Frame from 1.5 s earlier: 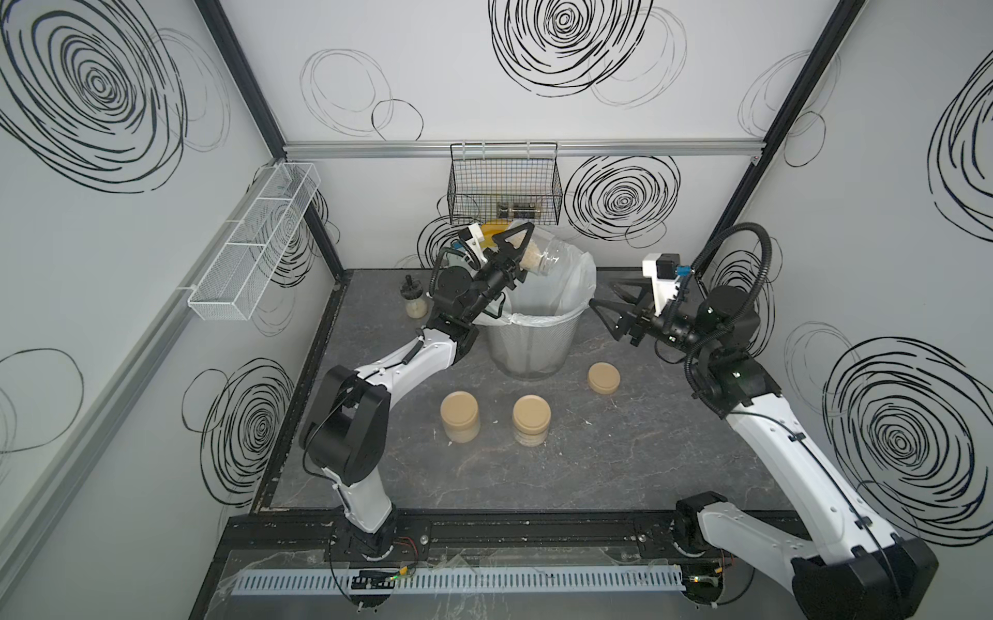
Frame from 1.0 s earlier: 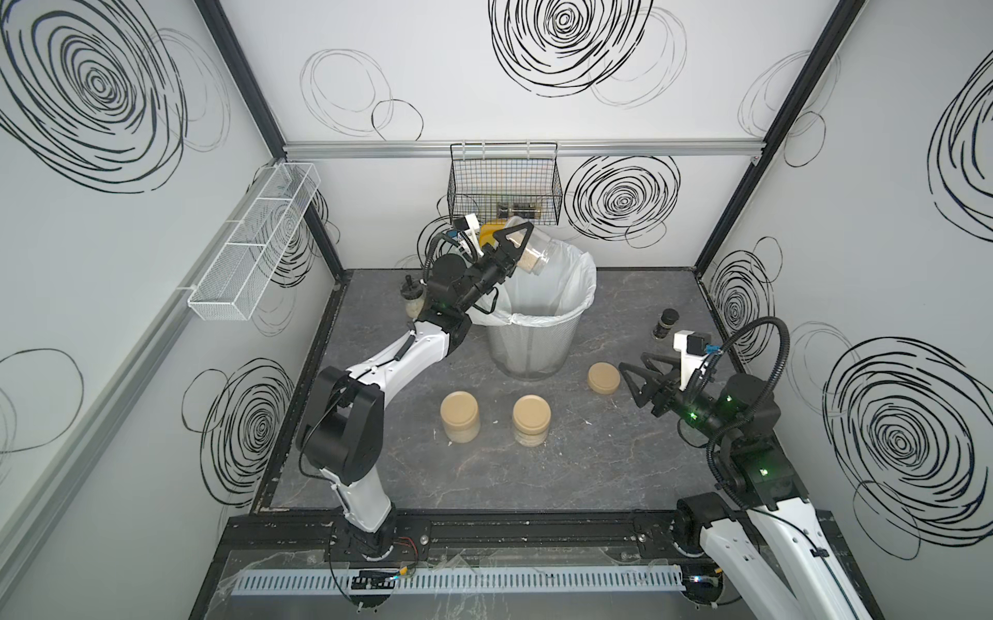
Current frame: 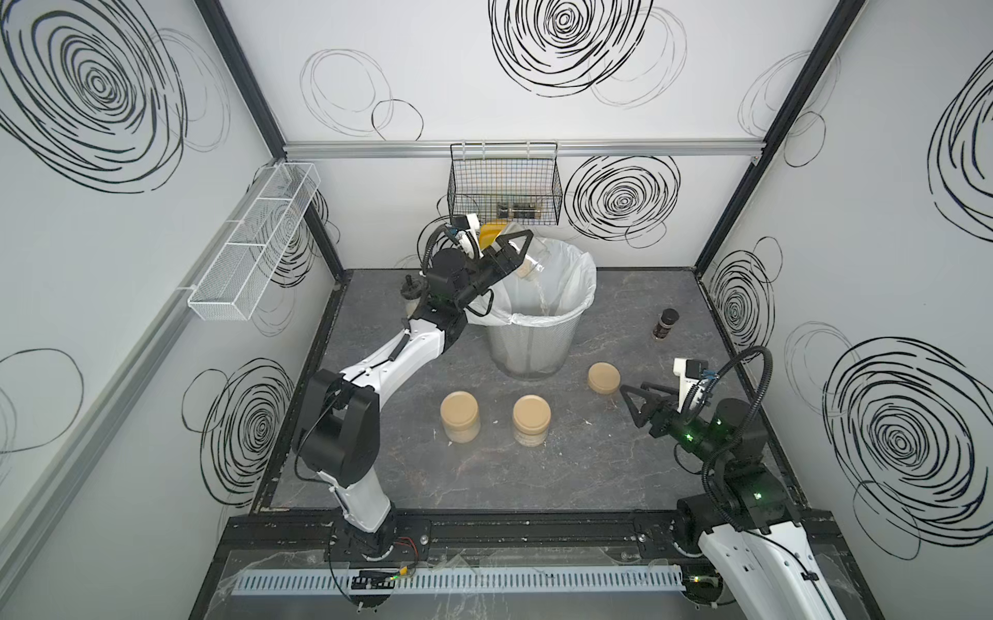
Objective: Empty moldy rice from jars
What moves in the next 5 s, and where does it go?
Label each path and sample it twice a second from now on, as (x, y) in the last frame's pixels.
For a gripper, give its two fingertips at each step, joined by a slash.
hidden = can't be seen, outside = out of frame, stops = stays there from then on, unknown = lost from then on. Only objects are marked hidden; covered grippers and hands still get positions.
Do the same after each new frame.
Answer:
clear open jar: (523, 251) (522, 252) (521, 253) (521, 254) (525, 254) (532, 257) (540, 260) (535, 260) (540, 270) (537, 254) (534, 253)
left gripper: (532, 233)/(520, 260) (531, 233)/(520, 263) (529, 233)/(520, 265) (530, 236)/(521, 269) (539, 238)/(529, 271) (553, 244)/(539, 279) (562, 254)/(546, 289) (554, 257)/(540, 293) (560, 265)/(545, 298) (555, 246)/(543, 279) (551, 246)/(540, 279)

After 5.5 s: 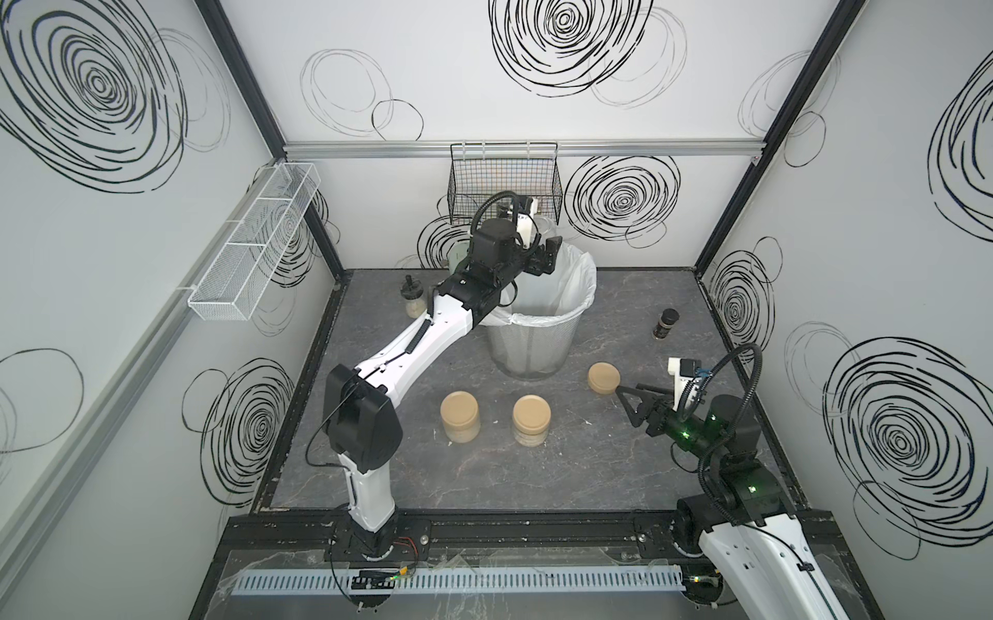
clear open jar: (543, 246) (543, 251) (536, 246) (536, 245) (534, 249) (533, 252) (552, 253) (570, 255) (593, 255) (620, 253) (643, 258)
left gripper: (562, 237)/(551, 271) (562, 243)/(551, 277) (553, 239)/(544, 273) (554, 238)/(544, 272) (553, 241)/(542, 273) (551, 240)/(539, 271) (566, 241)/(552, 272) (580, 242)/(564, 273) (576, 241)/(559, 276) (557, 241)/(542, 282) (536, 246)/(522, 293)
right gripper: (616, 388)/(638, 386) (618, 388)/(639, 384) (618, 388)/(639, 384) (617, 388)/(639, 384) (616, 386)/(637, 382) (610, 370)/(631, 364) (597, 337)/(617, 327) (583, 304)/(604, 291) (589, 285)/(611, 272) (609, 274)/(631, 266) (627, 271)/(648, 266)

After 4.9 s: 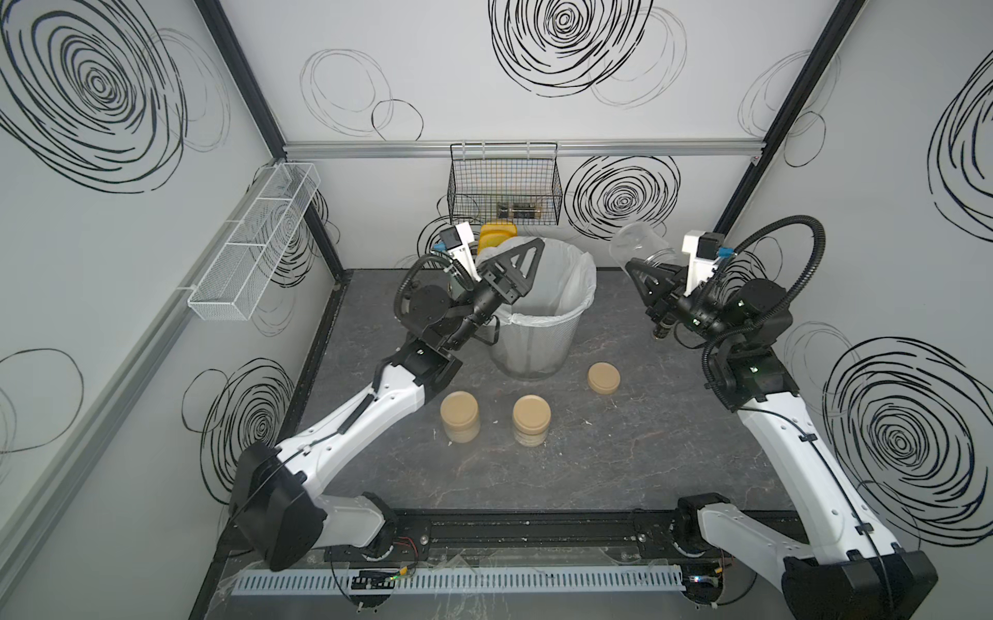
clear open jar: (644, 251) (640, 303) (629, 314) (611, 321) stops
left gripper: (541, 240)/(527, 287) (501, 281)/(492, 330) (499, 307)/(489, 354) (497, 315)/(486, 360) (498, 316)/(487, 363) (498, 318)/(488, 363) (499, 318)/(488, 363) (493, 325)/(484, 368) (484, 340)/(476, 380) stops
right gripper: (627, 265)/(649, 260) (626, 305)/(643, 298) (615, 320)/(628, 305) (594, 327)/(604, 307) (594, 327)/(604, 305) (595, 314)/(606, 294) (612, 307)/(625, 291) (577, 379)/(597, 369) (531, 431)/(550, 407) (513, 426)/(537, 403) (507, 425)/(537, 403)

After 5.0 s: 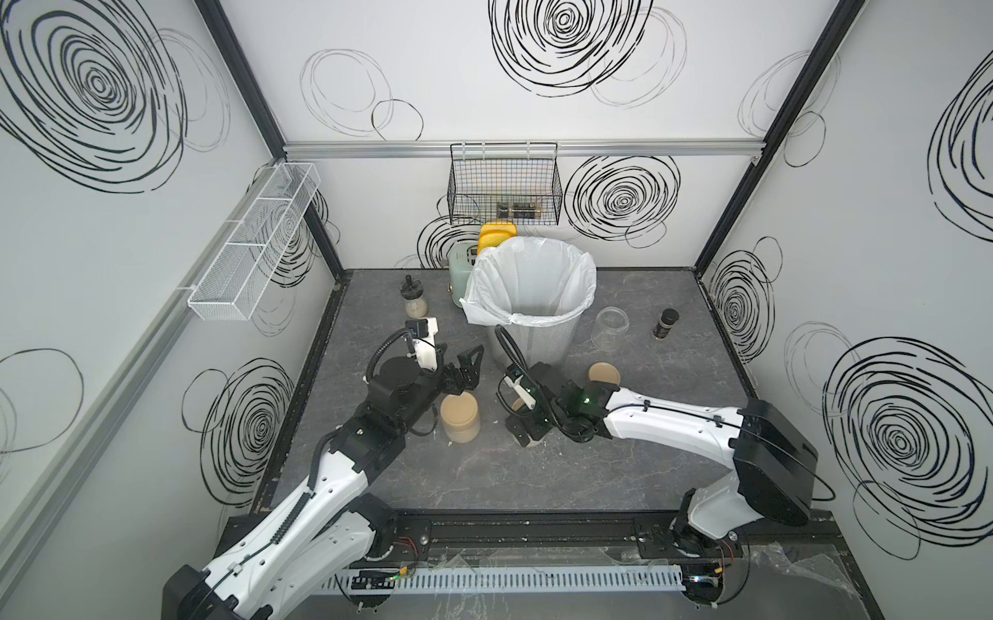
clear jar of rice: (531, 423) (530, 423) (539, 415) (570, 386) (578, 381) (575, 388) (575, 391) (572, 387) (566, 385) (558, 380) (553, 375)
tan jar lid: (531, 412) (530, 412) (541, 404) (582, 374) (594, 368) (592, 373) (592, 376) (589, 375) (584, 372) (576, 366) (569, 361)
left gripper: (482, 347)/(475, 388) (481, 347)/(474, 388) (485, 353)/(476, 392) (508, 373)/(484, 407) (536, 392)/(510, 404) (567, 410)/(544, 391) (586, 417)/(563, 384) (586, 414)/(559, 381) (582, 411)/(555, 380) (577, 406)/(547, 376) (571, 400)/(542, 372)
right gripper: (507, 425)/(537, 403) (509, 428)/(538, 406) (520, 420)/(548, 400) (556, 386)/(585, 370) (568, 380)/(597, 363) (569, 387)/(597, 368) (568, 393)/(597, 372) (566, 389)/(595, 370) (565, 385)/(593, 366) (567, 379)/(590, 359) (569, 373)/(589, 353)

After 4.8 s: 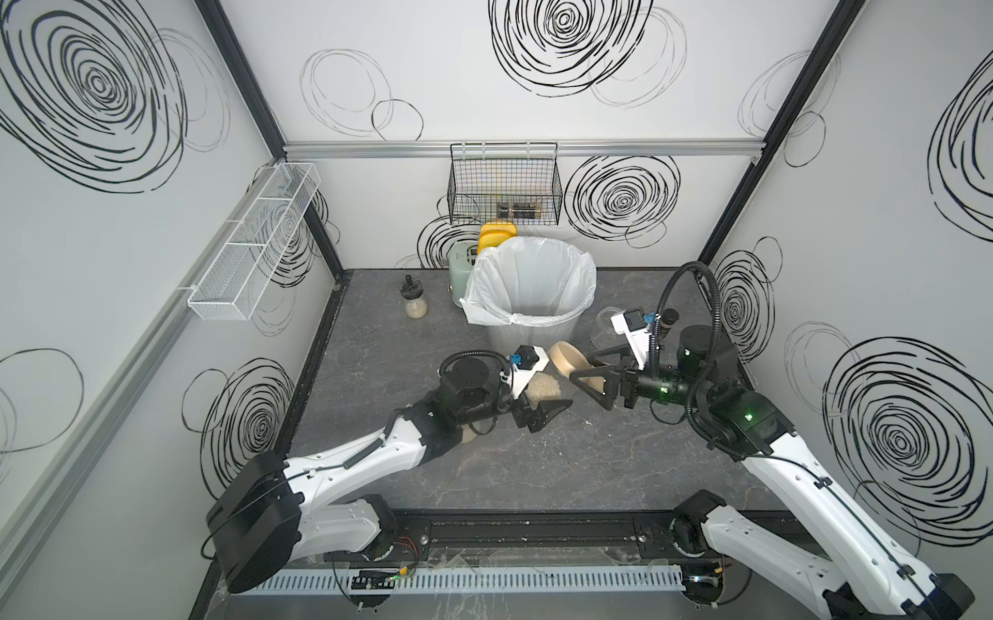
tan jar lid: (571, 363) (567, 359) (567, 361) (569, 363) (571, 363) (572, 363) (573, 360) (570, 361) (569, 360) (566, 355) (555, 346)
left gripper: (573, 403)/(543, 374) (570, 398)/(540, 371) (572, 400)/(541, 373) (575, 403)/(543, 374) (578, 402)/(544, 374) (576, 405)/(545, 374) (573, 407)/(542, 371) (569, 412)/(540, 363) (567, 413)/(539, 358) (564, 407)/(534, 353) (558, 397)/(524, 346)
right gripper: (569, 375)/(590, 355) (568, 370)/(588, 351) (563, 365)/(584, 348) (560, 363)/(582, 347) (559, 363)/(582, 347) (560, 365)/(582, 346) (563, 371)/(574, 337) (564, 378)/(566, 334) (562, 384)/(560, 332) (559, 382)/(561, 329) (563, 378)/(571, 329)

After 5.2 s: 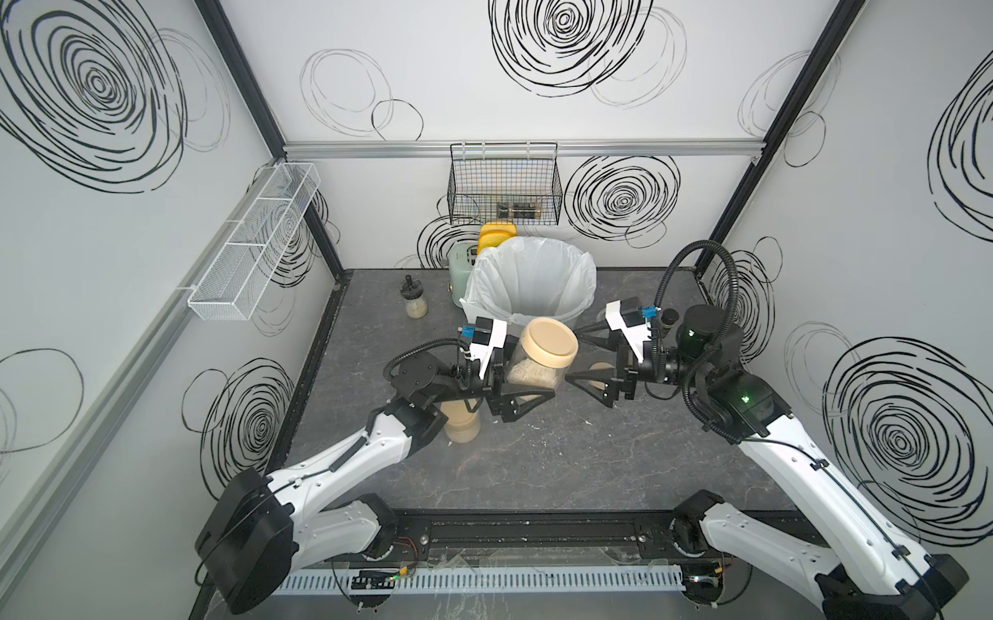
tan jar lid: (549, 343) (541, 335) (552, 349) (554, 347) (554, 346) (555, 344) (558, 347) (560, 350) (562, 357) stops
right gripper: (566, 377)/(576, 330) (576, 369)/(591, 332) (568, 339)/(590, 321) (546, 344)/(569, 326) (541, 344)/(563, 326) (540, 344)/(563, 326) (547, 353)/(560, 325) (554, 362)/(558, 324) (559, 376)/(553, 327) stops

